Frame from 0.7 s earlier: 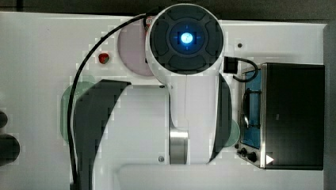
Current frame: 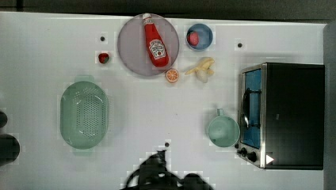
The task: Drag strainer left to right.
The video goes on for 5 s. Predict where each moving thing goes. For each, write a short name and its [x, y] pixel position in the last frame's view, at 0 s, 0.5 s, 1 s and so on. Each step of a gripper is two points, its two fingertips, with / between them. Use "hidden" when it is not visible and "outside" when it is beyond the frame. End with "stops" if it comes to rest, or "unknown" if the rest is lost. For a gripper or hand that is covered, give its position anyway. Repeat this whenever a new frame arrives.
green oval strainer: [85, 115] [85, 115] [85, 115] [85, 115] [85, 115] [85, 115] [90, 115] [99, 115] [117, 113] [137, 110] [154, 111]
gripper: outside/[159, 162] [118, 136]/[92, 112] [77, 141]/[60, 121] [71, 137]/[64, 114] [86, 133]/[84, 112] [98, 126]/[98, 106] [102, 122]/[102, 101] [116, 128]/[116, 106] [134, 122]/[135, 101] [156, 122]/[157, 101] [167, 122]/[168, 101]

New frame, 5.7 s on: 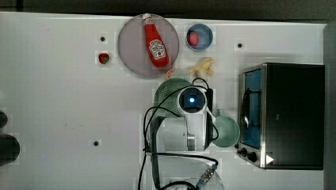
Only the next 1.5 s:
green oval strainer: [177, 112] [184, 113] stops
gripper: [190, 121]/[192, 100] [199, 122]/[198, 101] [198, 121]/[193, 101] [201, 112]/[186, 89]

